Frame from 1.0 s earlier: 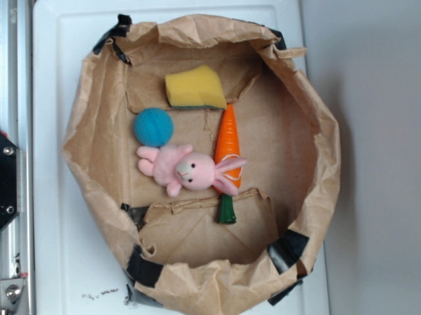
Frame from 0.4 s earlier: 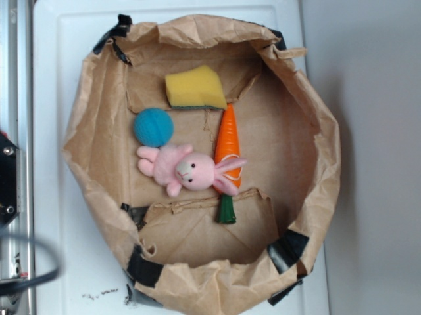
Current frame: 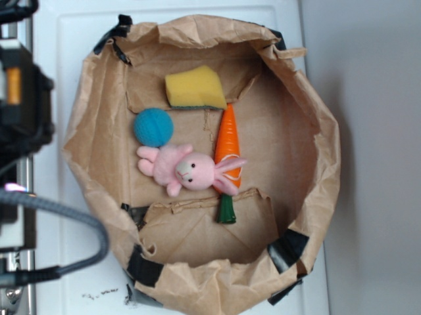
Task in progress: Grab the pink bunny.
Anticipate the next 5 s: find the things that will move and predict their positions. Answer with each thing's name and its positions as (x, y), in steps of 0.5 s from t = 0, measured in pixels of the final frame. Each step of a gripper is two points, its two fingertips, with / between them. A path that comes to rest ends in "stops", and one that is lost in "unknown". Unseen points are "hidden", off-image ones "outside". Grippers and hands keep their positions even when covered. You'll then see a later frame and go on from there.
pink plush bunny: (187, 169) (187, 169) (187, 169) (187, 172) (187, 175) (187, 175) (187, 175) (187, 175) (187, 175) (210, 168) (191, 169)
orange toy carrot: (228, 162) (228, 162) (228, 162) (232, 162) (239, 162) (242, 162) (242, 162) (242, 162) (242, 162) (263, 156) (261, 154)
black robot gripper: outside outside (210, 93)/(203, 149) (203, 127)/(195, 178) (185, 152)/(179, 201) (163, 135)/(157, 187) (171, 104)/(163, 159) (191, 111)/(187, 163) (185, 123)/(182, 174) (236, 146)/(234, 175) (229, 147)/(228, 173)

